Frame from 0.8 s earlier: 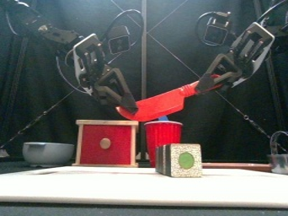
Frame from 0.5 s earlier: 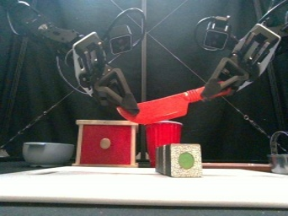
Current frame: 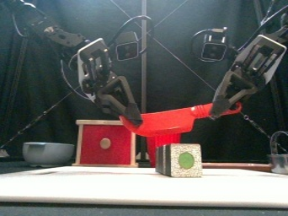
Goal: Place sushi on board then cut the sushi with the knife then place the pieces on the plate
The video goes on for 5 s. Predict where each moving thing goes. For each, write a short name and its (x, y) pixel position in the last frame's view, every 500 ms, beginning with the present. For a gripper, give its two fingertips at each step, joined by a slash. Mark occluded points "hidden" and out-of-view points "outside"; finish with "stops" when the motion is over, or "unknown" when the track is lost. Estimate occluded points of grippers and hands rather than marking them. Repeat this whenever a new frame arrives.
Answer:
red plastic knife: (176, 119) (178, 126) (179, 133) (181, 139) (181, 151) (179, 140) (179, 131) (183, 128) (184, 130) (185, 144) (189, 155)
robot's left gripper: (132, 112)/(133, 106) (133, 119)/(134, 114) (134, 121)/(135, 116) (133, 128)/(134, 124) (132, 139)/(133, 136) (134, 139)/(135, 136) (136, 114)/(136, 110) (138, 116)/(139, 111) (137, 116)/(138, 111) (135, 131)/(136, 126) (134, 139)/(134, 135)
robot's right gripper: (215, 106)/(214, 108) (217, 114)/(216, 116) (217, 117)/(216, 119) (221, 129)/(220, 130) (224, 145)/(223, 146) (218, 146)/(217, 147) (212, 116)/(211, 117) (218, 112)/(217, 113) (219, 111)/(218, 112) (223, 129)/(222, 130) (237, 140)/(236, 141)

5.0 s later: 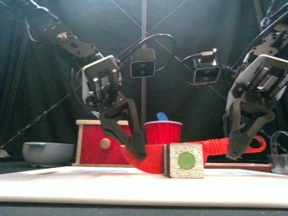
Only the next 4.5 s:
red plastic knife: (189, 155) (191, 148) (189, 111) (190, 118) (192, 126) (195, 144) (198, 150) (197, 115) (196, 92) (208, 88)
toy sushi piece: (185, 161) (187, 161) (188, 161) (188, 161) (188, 161) (189, 161) (194, 161) (197, 161) stops
robot's left gripper: (134, 139)/(134, 135) (135, 131)/(135, 126) (137, 99)/(137, 92) (138, 105)/(138, 97) (137, 111)/(137, 103) (134, 129)/(134, 123) (130, 134)/(130, 127) (135, 110)/(134, 101) (146, 83)/(144, 73) (157, 83)/(158, 66)
robot's right gripper: (237, 140)/(236, 141) (238, 133)/(236, 134) (229, 97)/(228, 99) (236, 104)/(235, 106) (238, 110)/(237, 112) (247, 129)/(246, 131) (263, 131)/(261, 133) (259, 108)/(257, 110) (234, 74)/(233, 76) (243, 76)/(241, 79)

